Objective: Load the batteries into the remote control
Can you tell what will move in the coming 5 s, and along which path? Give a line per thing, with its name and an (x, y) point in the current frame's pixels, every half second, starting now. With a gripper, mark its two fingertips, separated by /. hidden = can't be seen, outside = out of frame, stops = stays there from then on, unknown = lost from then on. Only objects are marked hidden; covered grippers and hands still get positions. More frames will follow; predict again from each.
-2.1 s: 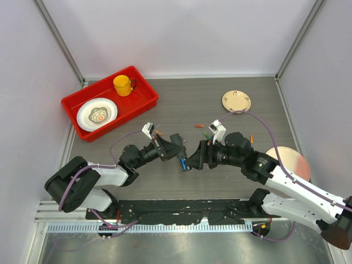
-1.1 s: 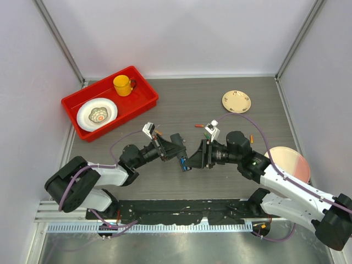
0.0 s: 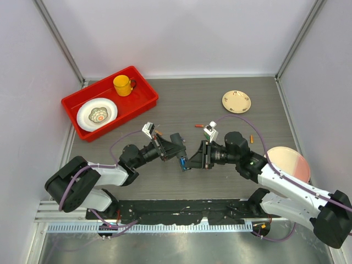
black remote control: (180, 152) (180, 152) (180, 151) (180, 152) (181, 154) (182, 154) (182, 155) (182, 155) (178, 155) (173, 156) (172, 157)
blue battery: (182, 163) (182, 163) (181, 163) (182, 164) (183, 166) (184, 166) (184, 167) (184, 167) (180, 168) (175, 169) (174, 170)
blue battery: (185, 163) (185, 163) (184, 162) (185, 163) (186, 166) (186, 166) (186, 166) (186, 166) (183, 167) (178, 168) (177, 169)
robot's left gripper: (185, 147)/(185, 147) (185, 147)/(185, 146) (185, 146)/(185, 146) (185, 147)/(185, 146) (186, 149)/(186, 148) (186, 149)/(186, 149) (187, 150)/(187, 149) (186, 149)/(186, 149) (180, 151)/(181, 150) (177, 151)/(176, 151) (177, 152)/(177, 152)
robot's right gripper: (184, 165)/(186, 165) (182, 164)/(184, 164) (182, 164)/(183, 164) (182, 163)/(184, 164) (181, 160)/(184, 161) (183, 164)/(184, 164) (182, 165)/(185, 165) (184, 163)/(189, 163) (208, 148)/(220, 149) (214, 157)/(228, 158) (216, 160)/(228, 161)

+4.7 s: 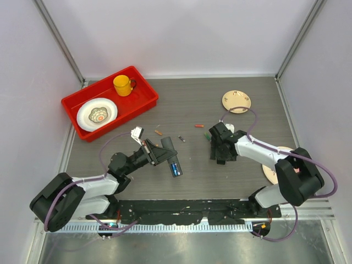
black remote control: (172, 157) (172, 157) (173, 158) (176, 155) (181, 152) stops
blue battery: (174, 169) (174, 170) (175, 170) (178, 167) (184, 163) (185, 161) hidden hidden hidden hidden hidden
blue battery: (177, 168) (177, 169) (178, 169) (181, 166) (187, 162) hidden hidden hidden hidden hidden hidden
black battery cover: (221, 158) (221, 158) (221, 158) (216, 147) (203, 157) (195, 161) (192, 161) (191, 161) stops
robot's left gripper: (176, 151)/(176, 151) (177, 152)/(177, 152) (177, 153)/(177, 153) (180, 150)/(180, 149) (187, 147)/(187, 146) stops
robot's right gripper: (215, 159)/(228, 160) (217, 160)/(227, 161) (217, 160)/(225, 160) (211, 148)/(220, 148) (196, 160)/(204, 157) (191, 165)/(199, 161) (189, 165)/(197, 161) (188, 164)/(196, 160) (186, 164)/(194, 160) stops

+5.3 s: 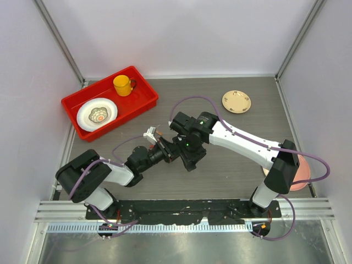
black remote control: (184, 153) (185, 155) (186, 154) (187, 152) (188, 153) (188, 153) (184, 149) (172, 142) (165, 147) (167, 148) (168, 148)
black battery cover: (189, 164) (190, 165) (191, 164) (192, 163) (193, 163) (192, 163) (189, 160) (172, 152) (162, 155) (166, 157) (169, 157)
robot's left gripper: (187, 148)/(188, 147) (189, 150)/(189, 149) (189, 149)/(190, 148) (190, 147)/(191, 146) (190, 146)/(191, 145) (192, 150)/(193, 149) (188, 145)/(189, 144) (166, 138)/(168, 138) (162, 144)/(164, 145) (164, 144)/(171, 147) (168, 140)/(186, 148)
robot's right gripper: (187, 166)/(195, 162) (188, 167)/(196, 163) (189, 166)/(197, 163) (190, 164)/(197, 160) (190, 162)/(198, 159) (192, 155)/(192, 154) (196, 143)/(201, 142) (211, 151)/(216, 150) (212, 148)/(217, 147) (214, 149)/(220, 149) (216, 149)/(222, 149)

